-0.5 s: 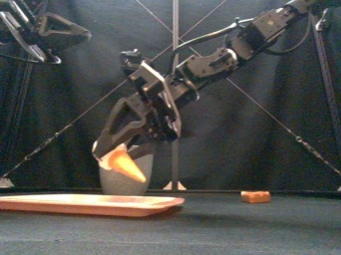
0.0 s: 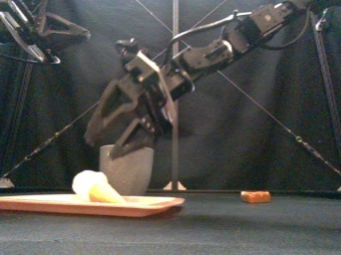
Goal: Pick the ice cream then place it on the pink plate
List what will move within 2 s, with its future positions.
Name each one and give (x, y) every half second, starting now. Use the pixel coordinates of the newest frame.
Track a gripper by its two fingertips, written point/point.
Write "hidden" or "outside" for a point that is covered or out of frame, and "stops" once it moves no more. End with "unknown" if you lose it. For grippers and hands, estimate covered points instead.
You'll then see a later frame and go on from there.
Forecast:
toy ice cream cone: (96, 188) (117, 189) (117, 188) (112, 188) (123, 189)
right gripper: (88, 143)/(112, 157) (186, 49)/(186, 77) (266, 0)/(253, 32) (295, 0)/(274, 31) (298, 0)/(277, 31)

